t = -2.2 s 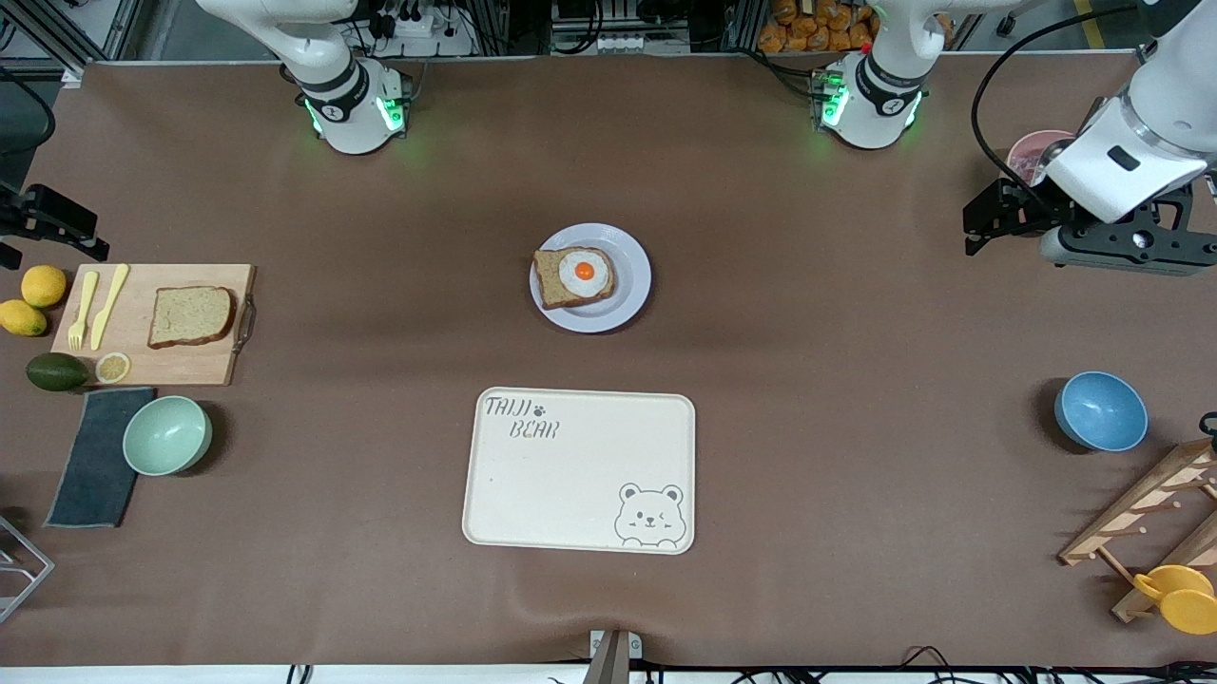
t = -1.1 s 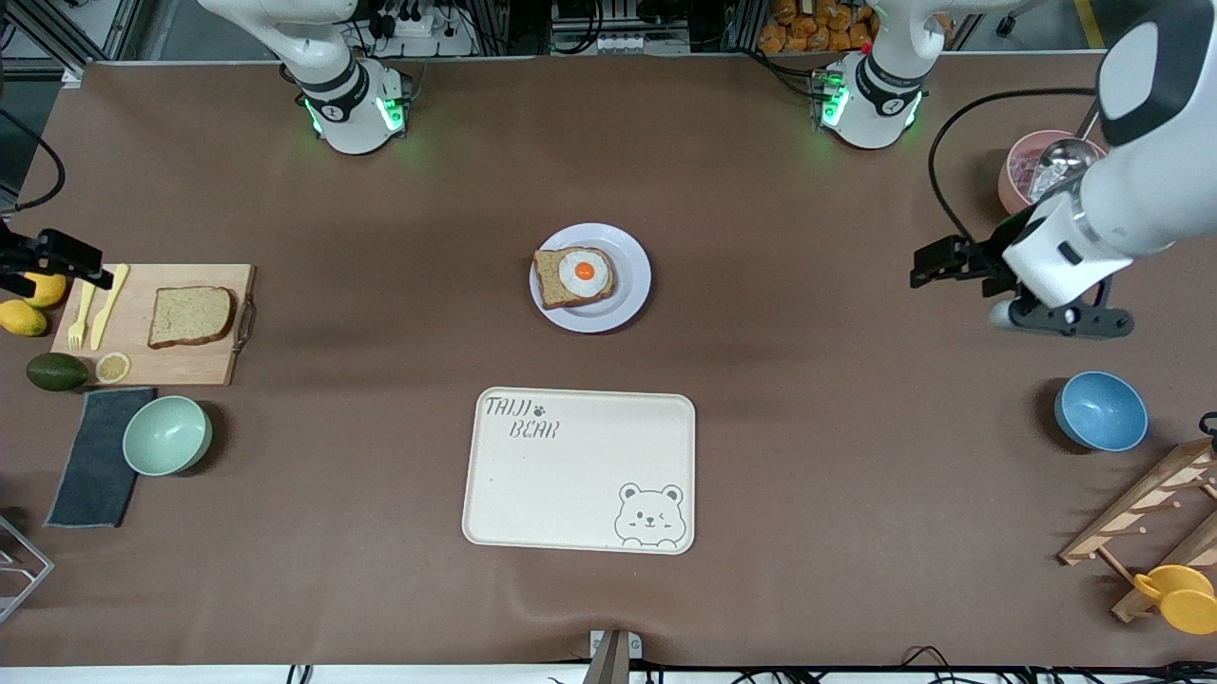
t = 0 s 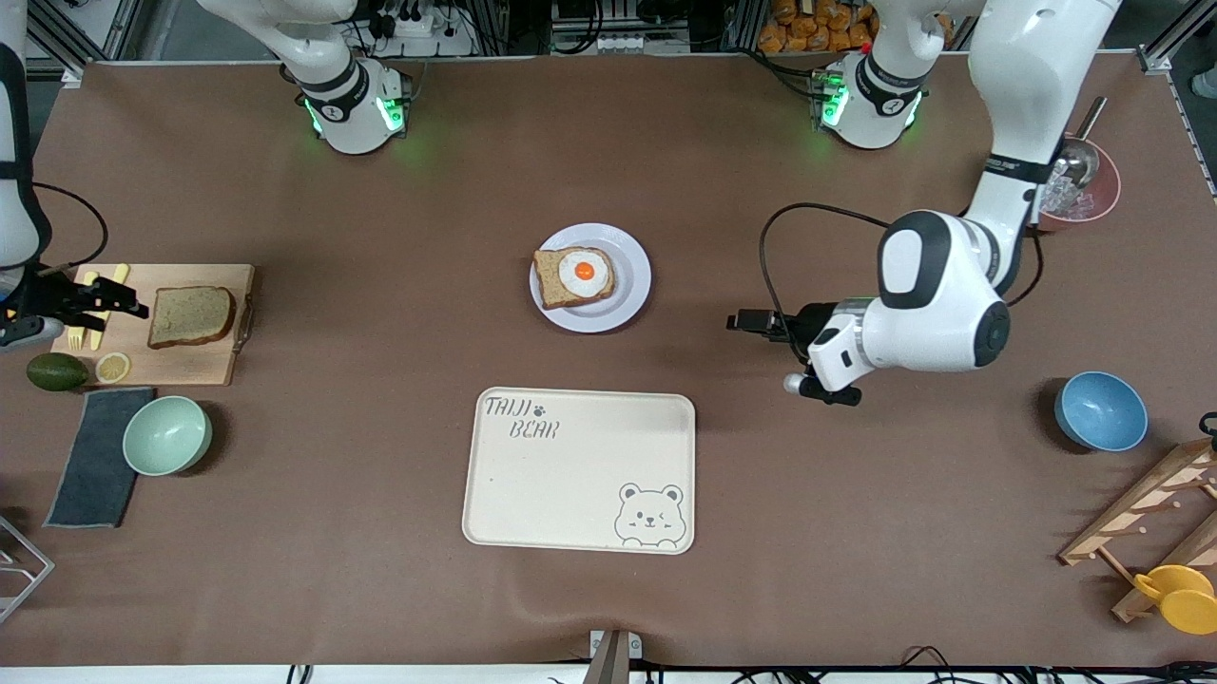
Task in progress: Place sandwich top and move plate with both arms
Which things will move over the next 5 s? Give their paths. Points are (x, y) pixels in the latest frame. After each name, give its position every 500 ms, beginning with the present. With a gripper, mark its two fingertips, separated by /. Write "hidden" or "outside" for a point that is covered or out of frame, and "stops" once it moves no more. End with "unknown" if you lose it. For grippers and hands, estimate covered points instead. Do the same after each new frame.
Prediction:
plain bread slice: (192, 315) (192, 315) (192, 315) (193, 315) (201, 317) (227, 322) (303, 339) (426, 351) (506, 331) (552, 293) (566, 281)
robot's left gripper: (728, 324)/(768, 334) (670, 309)/(709, 320) (644, 298)/(678, 310) (633, 283)/(666, 295) (626, 278)/(655, 289) (616, 272)/(643, 283) (632, 291)/(658, 300) (646, 304)/(671, 313) (654, 301)/(679, 310) stops
robot's right gripper: (102, 325)/(144, 313) (125, 325)/(159, 315) (146, 323)/(163, 319) (154, 323)/(156, 322) (166, 324)/(166, 324) (175, 322)/(176, 322) (254, 343)/(254, 343) (387, 359)/(388, 359) (467, 340)/(468, 340) (522, 300)/(524, 300) (551, 269)/(552, 269)

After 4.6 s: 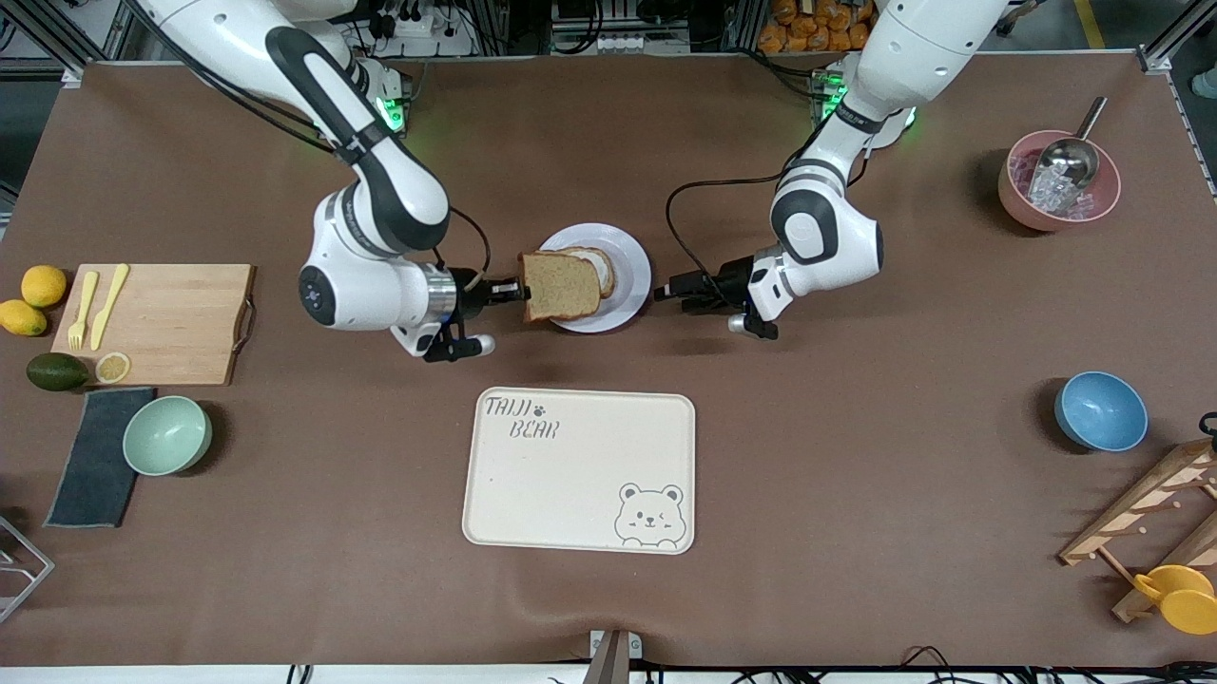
plain bread slice: (559, 285) (567, 280) (575, 276) (582, 272) (581, 273) (580, 274) (580, 274) (580, 274) (585, 292) (596, 335) (605, 376)
round white plate: (590, 277) (590, 277) (590, 277) (590, 277) (590, 277) (590, 277) (590, 277) (589, 277) (588, 280) (590, 294) (594, 336)
bread slice with egg topping: (574, 277) (574, 277) (574, 277) (574, 277) (574, 277) (574, 277) (574, 277) (574, 277) (572, 284) (573, 305) (576, 347)
fried egg: (584, 274) hidden hidden hidden hidden hidden hidden hidden hidden (584, 299) (588, 339)
robot's left gripper: (655, 298)/(680, 307) (654, 297)/(680, 306) (654, 296)/(680, 305) (639, 285)/(665, 293) (626, 282)/(649, 289) (626, 286)/(649, 293) (619, 280)/(642, 287) (617, 279)/(634, 284) (623, 281)/(626, 282) (628, 295)/(631, 296) (629, 326)/(632, 326)
robot's right gripper: (527, 292)/(528, 292) (551, 271)/(552, 271) (549, 271)/(550, 271) (525, 281)/(552, 278) (452, 323)/(491, 324) (314, 365)/(353, 356) (175, 353)/(220, 339) (63, 282)/(130, 272) (24, 246)/(105, 241) (39, 255)/(119, 250) (50, 257)/(128, 253)

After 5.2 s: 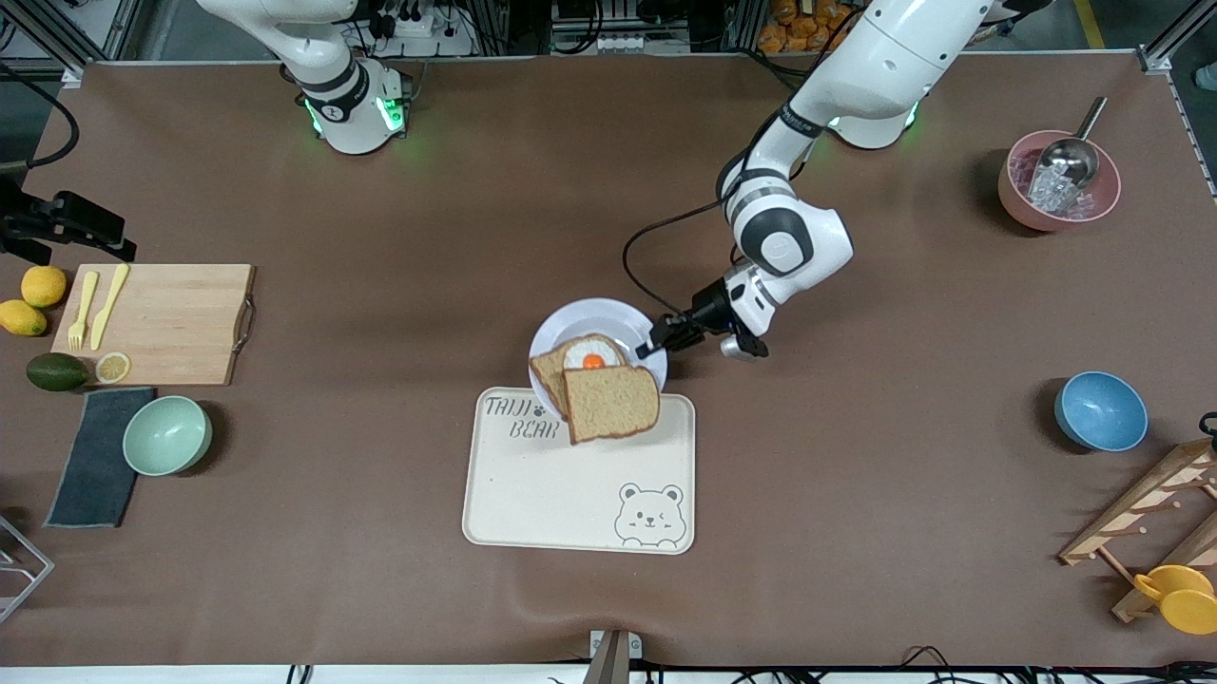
plain bread slice: (610, 403) (607, 457) (599, 480) (603, 484) stops
round white plate: (597, 363) (590, 415) (582, 438) (587, 441) stops
bread slice with egg topping: (578, 374) (571, 428) (565, 452) (570, 455) stops
fried egg: (591, 365) (584, 417) (576, 440) (581, 444) stops
robot's left gripper: (637, 354)/(640, 354) (631, 406)/(634, 406) (622, 427)/(624, 427) (624, 432)/(629, 432) (638, 445)/(664, 443) (658, 439)/(692, 434) (715, 462)/(752, 456) (770, 493)/(810, 489) (790, 488)/(831, 493) (813, 469)/(856, 484) (838, 452)/(882, 468)

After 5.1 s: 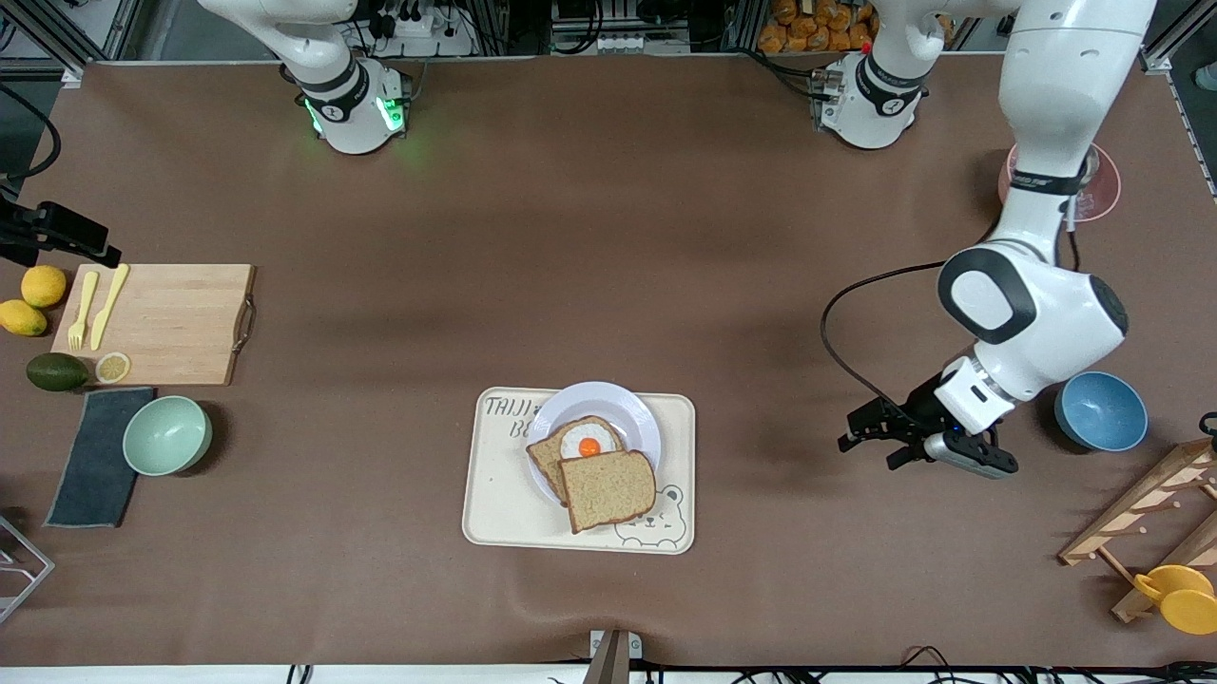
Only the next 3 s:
robot's left gripper: (842, 449)/(887, 465) (901, 409)/(953, 424) (969, 344)/(1034, 353) (1011, 282)/(1086, 282) (1027, 248)/(1108, 256) (1025, 238)/(1109, 251) (1000, 236)/(1082, 243)

